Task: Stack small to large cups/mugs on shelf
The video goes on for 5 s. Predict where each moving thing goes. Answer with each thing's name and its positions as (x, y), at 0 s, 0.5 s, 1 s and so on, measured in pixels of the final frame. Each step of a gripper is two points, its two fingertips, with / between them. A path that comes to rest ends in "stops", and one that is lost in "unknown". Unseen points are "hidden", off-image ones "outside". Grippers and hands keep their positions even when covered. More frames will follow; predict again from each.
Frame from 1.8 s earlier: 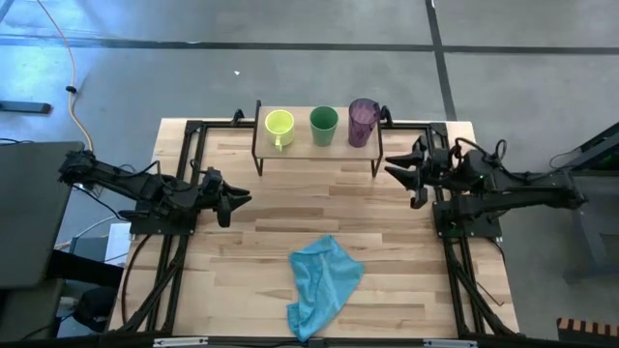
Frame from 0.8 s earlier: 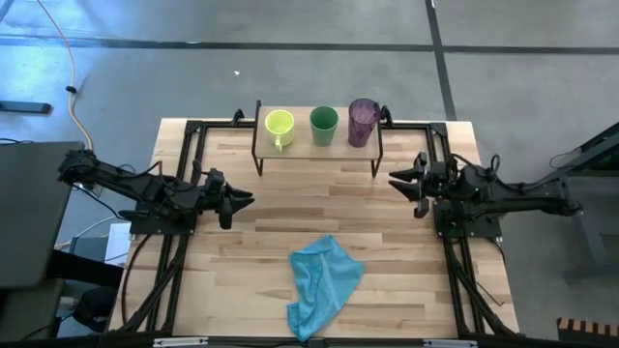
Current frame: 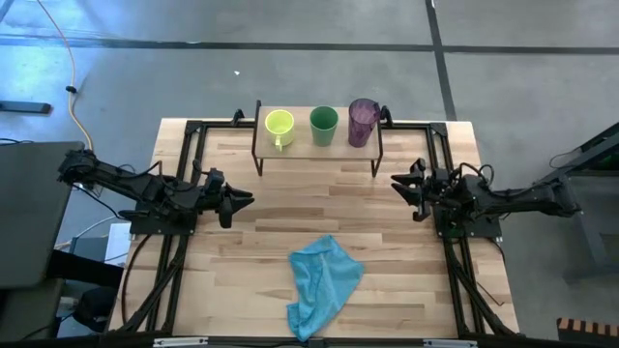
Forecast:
robot's left gripper: (253, 195)/(255, 200) (254, 191)/(256, 195) (254, 186)/(255, 193) (238, 167)/(239, 175) (241, 174)/(241, 181) (259, 179)/(259, 185) (250, 180)/(249, 187) (240, 176)/(239, 183) (232, 174)/(231, 181) (227, 174)/(226, 181) (227, 178)/(226, 185)

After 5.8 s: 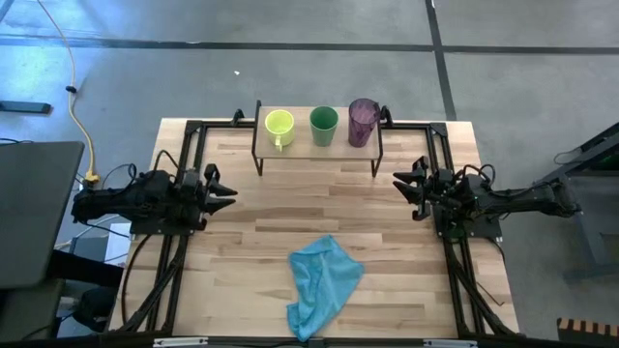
robot's left gripper: (238, 194)/(236, 200) (242, 196)/(240, 203) (243, 200)/(241, 206) (242, 210)/(240, 217) (247, 204)/(245, 211) stops
robot's right gripper: (393, 181)/(393, 175) (398, 177)/(397, 171) (390, 181)/(390, 174) (393, 179)/(393, 172) (395, 177)/(395, 170) (395, 177)/(395, 170) (395, 178)/(395, 172) (395, 178)/(395, 172) (389, 183)/(389, 176) (383, 191)/(383, 184) (387, 194)/(387, 187)

